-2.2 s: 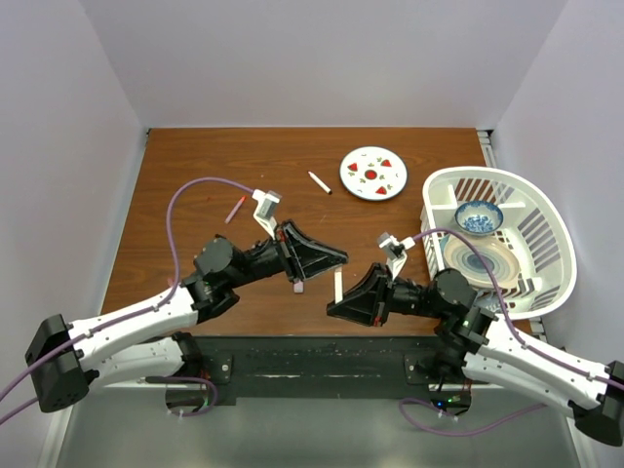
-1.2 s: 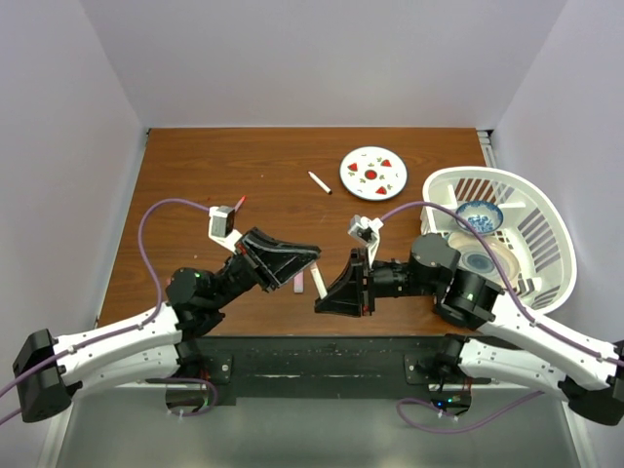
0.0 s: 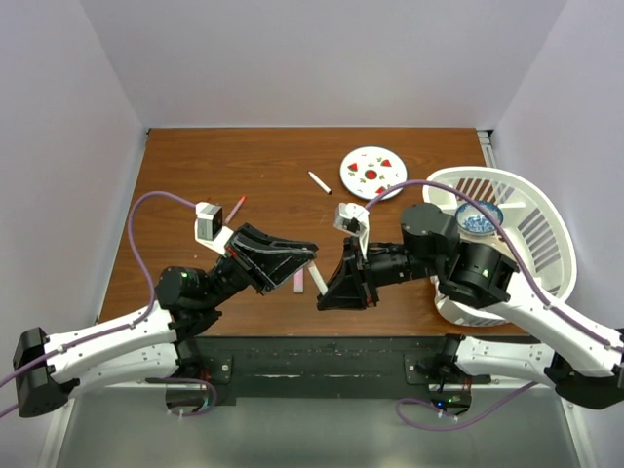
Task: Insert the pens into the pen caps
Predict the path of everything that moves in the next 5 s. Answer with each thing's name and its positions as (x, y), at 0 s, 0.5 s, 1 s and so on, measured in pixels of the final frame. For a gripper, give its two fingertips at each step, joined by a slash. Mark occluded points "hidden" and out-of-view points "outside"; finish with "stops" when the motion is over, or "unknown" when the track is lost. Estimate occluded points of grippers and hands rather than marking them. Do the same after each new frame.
white pen with peach cap: (318, 278) (316, 267) (296, 261) (273, 259) (275, 273) stops
robot's left gripper: (324, 259)/(324, 260) (321, 249)/(321, 250) (318, 231)/(319, 231) (273, 237)/(275, 237) (275, 252)/(276, 252) (262, 249)/(289, 243) (246, 232)/(278, 233) (238, 236)/(269, 245) (231, 231)/(263, 241) stops
robot's right gripper: (316, 297)/(316, 294) (310, 293)/(311, 290) (351, 306)/(352, 276) (362, 304)/(368, 277) (357, 296)/(368, 273) (357, 276)/(378, 262) (323, 199)/(347, 192) (303, 179)/(319, 172) (313, 188)/(325, 182) (311, 180)/(324, 173) (318, 175)/(332, 167)

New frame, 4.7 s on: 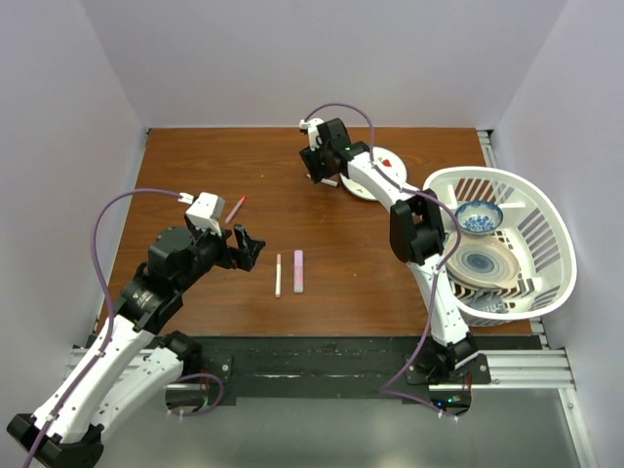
white pen with black tip: (323, 180) (323, 180) (325, 185) (328, 201) (313, 230) (297, 251) (281, 265) stops
robot's left gripper: (231, 231)/(263, 240) (230, 231)/(262, 241) (229, 232)/(261, 241) (232, 233)/(260, 240) (256, 238)/(280, 237) (281, 236)/(297, 237) (278, 233)/(294, 234) (241, 241)/(264, 233) (262, 256)/(282, 260) (273, 259)/(286, 266) (277, 267)/(286, 272)
robot's right gripper: (313, 176)/(326, 168) (319, 176)/(332, 168) (321, 185)/(331, 179) (335, 203)/(335, 203) (314, 245)/(314, 245) (303, 260)/(303, 260) (296, 261)/(296, 261) (314, 264)/(317, 263) (331, 259)/(335, 257) (346, 260)/(351, 257) (354, 258)/(358, 255)

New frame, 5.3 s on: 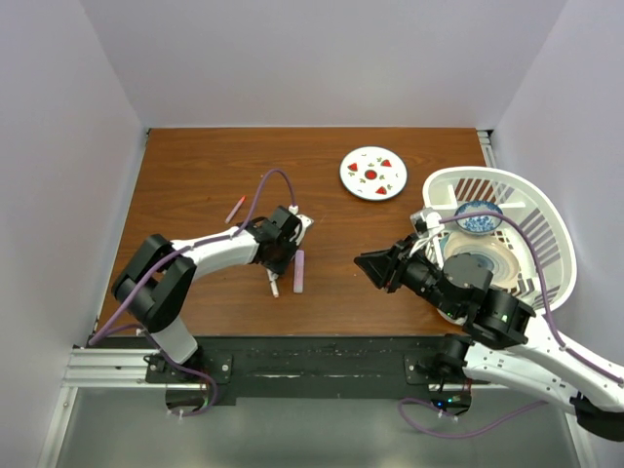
white pen with black tip: (283, 267) (296, 252) (300, 274) (301, 283) (300, 284) (303, 279) (320, 248) (313, 231) (306, 225) (303, 233) (306, 249)
robot's left gripper: (280, 269)/(284, 271) (296, 254)/(296, 255) (297, 278)/(298, 279) (301, 285)/(301, 286) (300, 284)/(300, 285) (298, 268)/(300, 282) (278, 228)/(301, 251) (296, 226)/(305, 228) (297, 218)/(299, 215) (294, 217)/(295, 217) (306, 240)/(306, 240)
robot's right gripper: (355, 258)/(359, 255) (349, 263)/(361, 254) (326, 286)/(341, 270) (303, 283)/(311, 275) (301, 283)/(305, 278) (303, 277)/(305, 276) (326, 248)/(328, 247) (322, 233)/(324, 231) (315, 228)/(317, 226) (304, 242)/(313, 234) (307, 276)/(314, 264)

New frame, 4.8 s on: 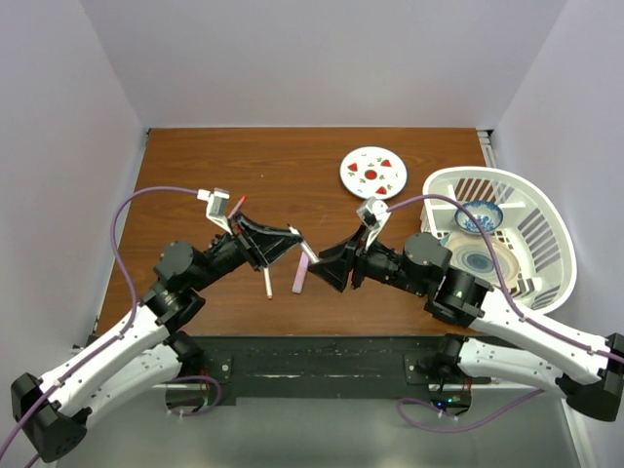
white pen with black tip: (305, 247) (308, 255) (312, 262) (340, 256) (357, 252) (360, 252) (358, 252) (356, 252) (356, 252) (361, 251) (336, 268)
small black pen cap: (220, 237) hidden hidden (220, 237) (220, 237) (220, 237) (220, 237) (220, 237) (220, 237) (220, 239) (273, 231)
robot's left gripper: (300, 233)/(301, 234) (311, 247)/(312, 248) (309, 244)/(315, 252) (266, 207)/(288, 201) (216, 225)/(223, 217) (213, 236)/(219, 228) (213, 238)/(217, 232) (214, 239)/(219, 233) (215, 240)/(221, 233) (221, 240)/(221, 240) (274, 229)/(274, 229)
robot's right gripper: (309, 267)/(318, 255) (302, 280)/(308, 271) (307, 280)/(307, 278) (330, 274)/(331, 273) (345, 271)/(346, 270) (347, 271)/(349, 270) (347, 270)/(349, 269) (345, 270)/(346, 269) (345, 269)/(347, 268) (349, 268)/(351, 266) (330, 286)/(331, 285)

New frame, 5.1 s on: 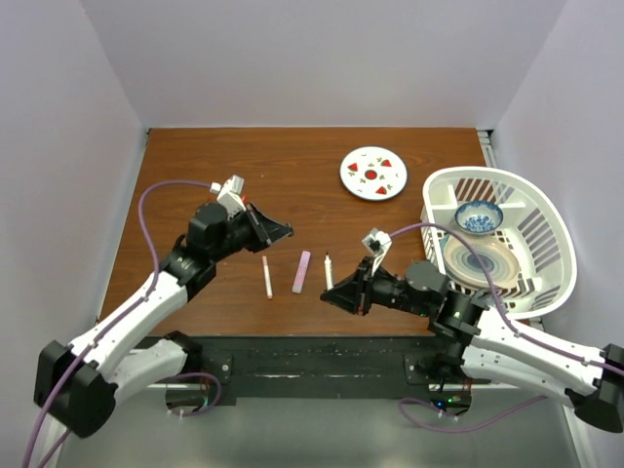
white pen with black tip: (329, 273) (310, 273) (306, 273) (303, 272) (301, 272) (301, 276) (299, 279) (300, 281) (304, 287) (301, 289) (297, 290)
small black pen cap: (290, 229) (293, 227) (297, 237) (298, 242) (296, 246) (296, 252) (295, 255) (296, 258) (299, 264) (297, 267) (293, 268)
robot's left gripper: (289, 229)/(289, 229) (294, 227)/(294, 227) (298, 239)/(298, 239) (299, 240)/(299, 240) (297, 244)/(297, 244) (299, 254)/(299, 254) (295, 260)/(296, 262) (295, 264)/(294, 276) (297, 244)/(293, 263) (300, 240)/(297, 256) (302, 251)/(299, 260)
robot's right gripper: (322, 295)/(323, 293) (305, 294)/(306, 292) (300, 292)/(301, 290) (297, 295)/(298, 294) (296, 294)/(297, 293) (296, 295)/(297, 294) (292, 298)/(293, 296) (295, 302)/(295, 300) (298, 310)/(297, 307) (296, 312)/(296, 309) (293, 312)/(292, 310)

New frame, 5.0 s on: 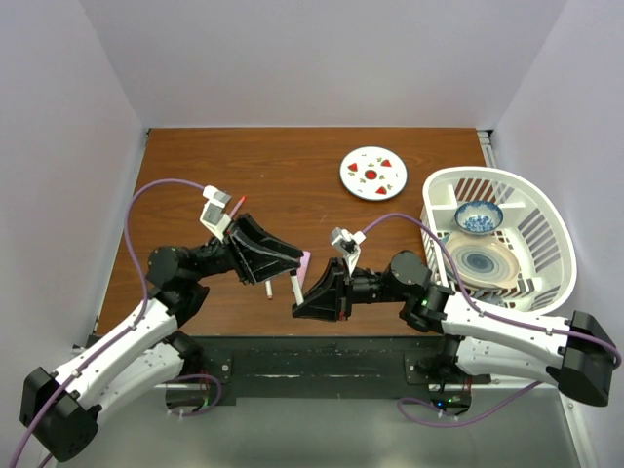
white pen with black tip: (296, 290) (294, 294) (289, 297) (290, 298) (293, 298) (294, 297) (294, 288) (294, 273) (292, 266) (293, 270) (293, 274)
small black pen cap: (293, 268) (288, 272) (282, 276) (282, 278) (286, 279) (287, 277) (288, 267) (291, 251) (290, 244) (295, 250) (299, 254)
robot's left gripper: (301, 252)/(299, 260) (295, 261)/(294, 262) (291, 267)/(290, 267) (294, 271)/(293, 272) (299, 274)/(299, 275) (299, 271)/(299, 272) (312, 241)/(311, 242) (328, 206)/(329, 206) (291, 240)/(292, 240) (280, 243)/(292, 241) (239, 190)/(254, 192)
robot's right gripper: (292, 312)/(292, 310) (291, 315)/(291, 312) (287, 318)/(286, 315) (286, 319)/(286, 316) (291, 320)/(290, 317) (294, 319)/(293, 316) (296, 295)/(295, 292) (342, 301)/(344, 275) (344, 299)/(353, 279) (351, 296)/(360, 276) (357, 294)/(366, 272)

